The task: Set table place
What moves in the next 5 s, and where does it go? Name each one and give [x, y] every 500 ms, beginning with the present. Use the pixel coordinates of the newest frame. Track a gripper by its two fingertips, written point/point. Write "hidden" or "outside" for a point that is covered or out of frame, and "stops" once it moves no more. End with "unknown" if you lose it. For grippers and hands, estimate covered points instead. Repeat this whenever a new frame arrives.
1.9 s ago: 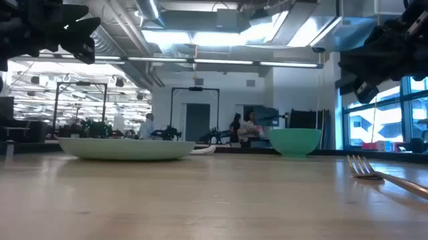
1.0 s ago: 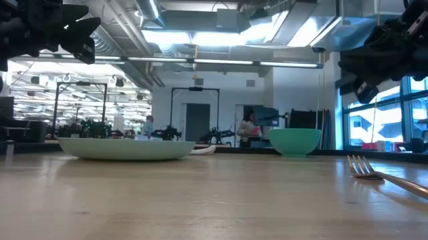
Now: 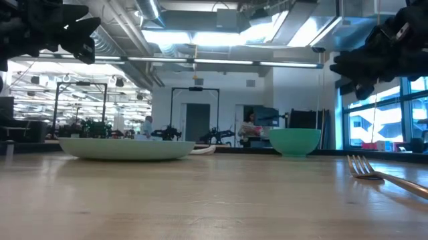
pale green plate: [126, 149] [126, 149] [126, 149] [126, 149] [126, 149] [126, 149] [126, 149] [133, 146] [152, 135] [177, 118] [203, 101]
robot's left gripper: [98, 21]/[87, 11] [97, 5]/outside outside outside outside [188, 83]/[196, 77] [182, 134]/[191, 132] [177, 157]/[186, 157] [182, 120]/[183, 120] [197, 23]/[197, 23] [172, 54]/[172, 54]
robot's right gripper: [333, 61]/[330, 67] [330, 42]/[327, 50] outside outside outside outside outside stops

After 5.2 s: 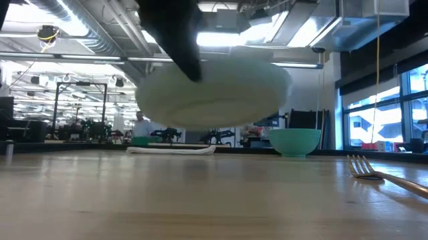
pale green plate: [213, 94] [194, 137] [193, 152] stops
robot's left gripper: [197, 81]/[197, 81] [178, 135]/[178, 135] [173, 159]/[173, 159] [210, 128]/[210, 128] outside outside outside stops
robot's right gripper: outside outside outside outside outside [281, 68]/[283, 70] [284, 113]/[287, 113] [282, 123]/[285, 123] [280, 123]/[283, 123] [277, 122]/[281, 123] [280, 138]/[284, 138]

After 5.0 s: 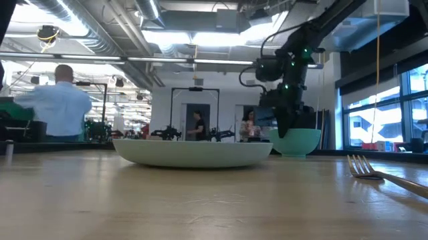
teal bowl: [294, 142] [295, 137] [251, 69] [221, 46] [202, 100] [200, 113] [198, 125] stops
robot's left gripper: outside outside outside outside outside outside outside outside outside outside [57, 15]/[74, 4]
robot's right gripper: [280, 138]/[284, 138] [278, 134]/[278, 134] [241, 53]/[241, 53] [224, 33]/[224, 33] [207, 95]/[207, 95] [205, 125]/[205, 125] [199, 120]/[198, 122] [231, 36]/[229, 45] outside/[270, 2] outside [373, 63]/[359, 71]

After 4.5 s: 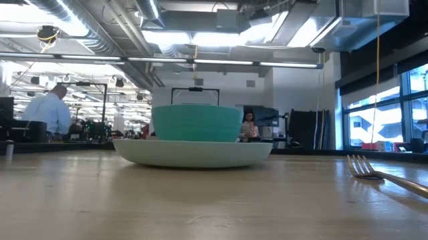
gold fork: [391, 178] [391, 178] [391, 178] [391, 178] [391, 178] [383, 169] [373, 157] [337, 86] [310, 96] [301, 131] [303, 158]
robot's left gripper: outside [57, 15]/[74, 4] [35, 9]/outside [19, 3]/outside [17, 1]/outside outside [7, 3]/outside [41, 14]/outside [45, 14]/outside [61, 23]/[63, 8] [72, 27]/[75, 13]
robot's right gripper: outside [373, 63]/[359, 71] [343, 109]/[354, 111] [362, 112]/[385, 111] [382, 144]/[409, 141] [384, 198]/[417, 198] [398, 191]/[402, 191] [296, 53]/[298, 53] [295, 86]/[297, 87] [292, 135]/[293, 135] [298, 160]/[299, 160]

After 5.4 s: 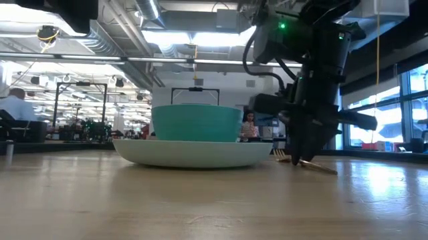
dark metal spoon: hidden hidden hidden hidden hidden hidden hidden hidden [19, 157] [53, 72] [130, 29]
robot's left gripper: [81, 30]/[86, 18] [77, 29]/[82, 15] [37, 15]/outside outside outside outside outside outside outside outside outside
robot's right gripper: [294, 166]/[301, 167] [288, 150]/[300, 151] [265, 8]/[275, 17] outside outside outside outside outside outside outside outside

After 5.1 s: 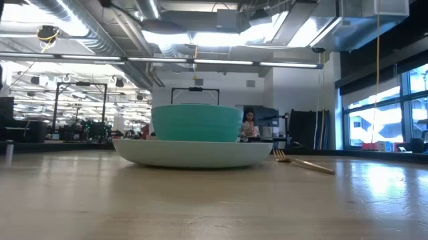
pale green plate: [193, 153] [193, 153] [193, 153] [193, 153] [198, 153] [206, 153] stops
teal bowl: [197, 128] [197, 128] [197, 128] [197, 128] [199, 125] [197, 119] [192, 117] [205, 117] [219, 116] [220, 114] [216, 112]
dark metal spoon: [146, 21] [156, 83] [148, 101] [159, 107] [173, 120] [167, 132] [145, 137] [161, 138] [181, 138] [171, 137] [171, 139]
robot's left gripper: [103, 5]/[103, 5] [145, 83]/[145, 83] [148, 107]/[148, 107] [168, 112]/[168, 112] [168, 128]/[168, 127] [193, 101]/[192, 99] [209, 90]/[209, 88] [224, 95]/[225, 93] [221, 126]/[221, 125] [197, 103]/[196, 101] [212, 58]/[213, 56]

